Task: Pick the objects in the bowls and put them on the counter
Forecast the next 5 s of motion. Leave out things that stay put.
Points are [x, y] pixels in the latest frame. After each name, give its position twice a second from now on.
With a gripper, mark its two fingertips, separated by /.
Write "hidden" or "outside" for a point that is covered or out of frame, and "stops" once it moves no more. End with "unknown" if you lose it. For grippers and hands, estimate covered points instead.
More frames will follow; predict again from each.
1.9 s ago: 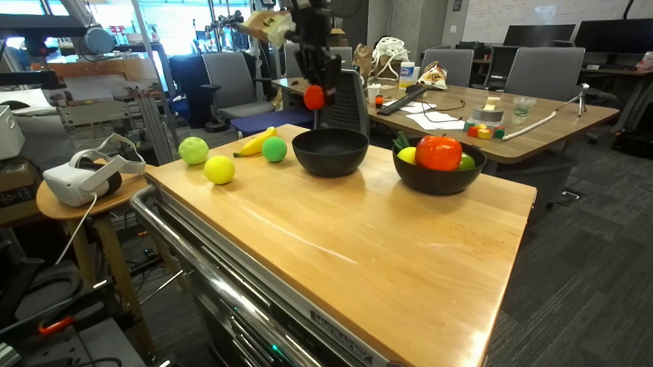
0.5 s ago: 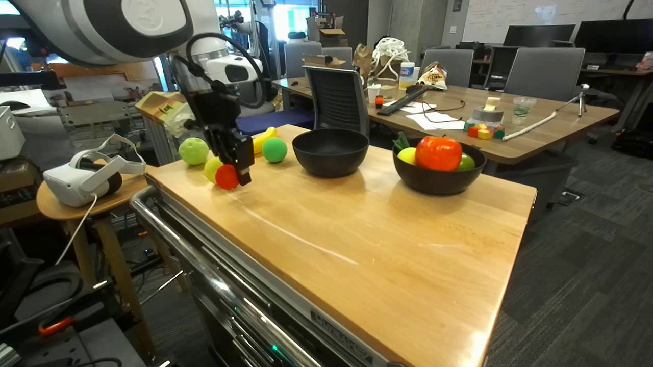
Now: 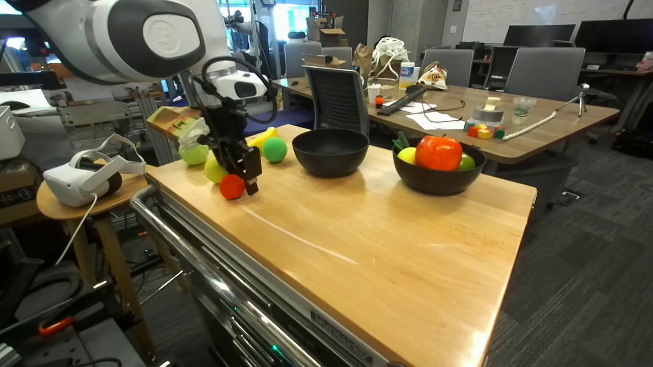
gripper: [252, 193]/[239, 186] [271, 159]/[245, 152] [263, 141]/[233, 138] [305, 122]/[275, 124] [430, 112]/[392, 116] [448, 118]/[409, 121] [469, 130]/[427, 132] [474, 140]/[430, 137] [473, 146]/[429, 139] [466, 160]/[423, 150] [465, 169]/[428, 161]

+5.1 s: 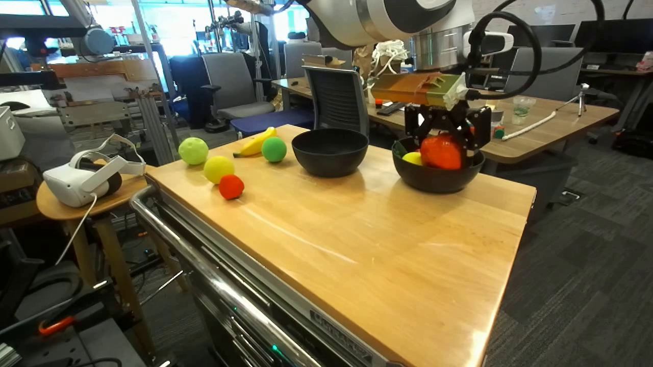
large red-orange toy fruit: [443, 153] [452, 133] [481, 120] [449, 157] [418, 194] [439, 200] [453, 216] [443, 223] [456, 221] stops
gripper: [466, 168]/[428, 160] [476, 139]/[436, 135] [514, 125]/[464, 132] [446, 194]/[407, 193] [422, 212]/[387, 209] [419, 216]/[379, 211] [432, 167]/[391, 168] [435, 107]/[401, 104] [422, 121]/[396, 107] [417, 139]/[393, 121] [428, 157]/[403, 137]

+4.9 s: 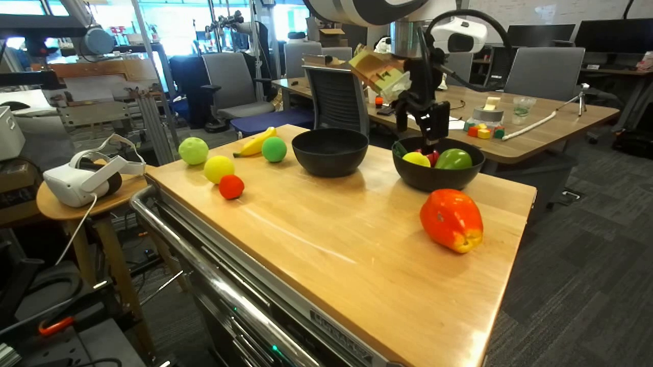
yellow ball: [415, 166] [415, 166] [418, 165] [418, 144] [417, 114] [401, 108] [357, 150] [327, 184] [315, 199] [309, 204] [306, 207]
dark red radish with green leaves: [420, 157] [420, 157] [421, 158] [418, 140] [413, 115] [396, 111] [354, 152] [327, 178] [315, 187] [306, 190] [300, 193]
gripper: [427, 155]/[403, 135] [426, 172]/[406, 152] [427, 172]/[414, 160] [440, 148]/[428, 138] [445, 91]/[433, 84] [413, 106]/[404, 98] [360, 154]/[354, 143] [334, 188]/[329, 175] [316, 209]/[310, 191] [345, 187]/[328, 167] [392, 99]/[374, 80]

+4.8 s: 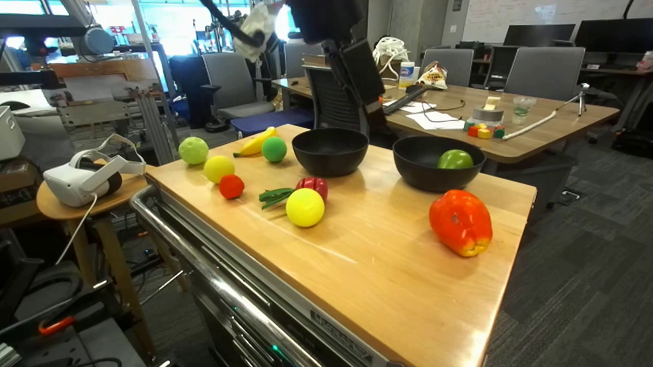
green avocado: [453, 166] [453, 166] [453, 166] [453, 166] [453, 166] [453, 166] [453, 166] [452, 165] [449, 161] [459, 141] [471, 108]
gripper: [379, 128]/[359, 111] [394, 98]/[378, 78] [399, 102]/[377, 84] [418, 118]/[390, 103] [444, 136]/[414, 122] [447, 155]/[418, 140] [456, 168]/[425, 155] [451, 176]/[420, 165] [442, 182]/[426, 175] [449, 165]/[436, 160] [465, 122]/[451, 119]

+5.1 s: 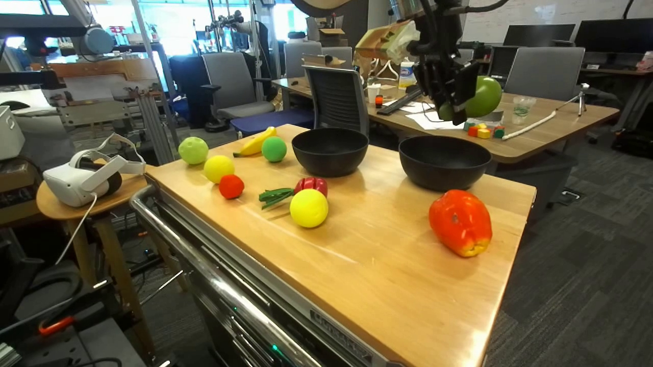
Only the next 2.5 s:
green avocado: [474, 99] [436, 137] [394, 172] [355, 207] [344, 242] [344, 242]
gripper: [460, 124]/[446, 120] [420, 161]/[408, 154] [373, 201]/[361, 191] [339, 237]/[326, 224] [352, 255]/[322, 232] [370, 203]/[329, 179]

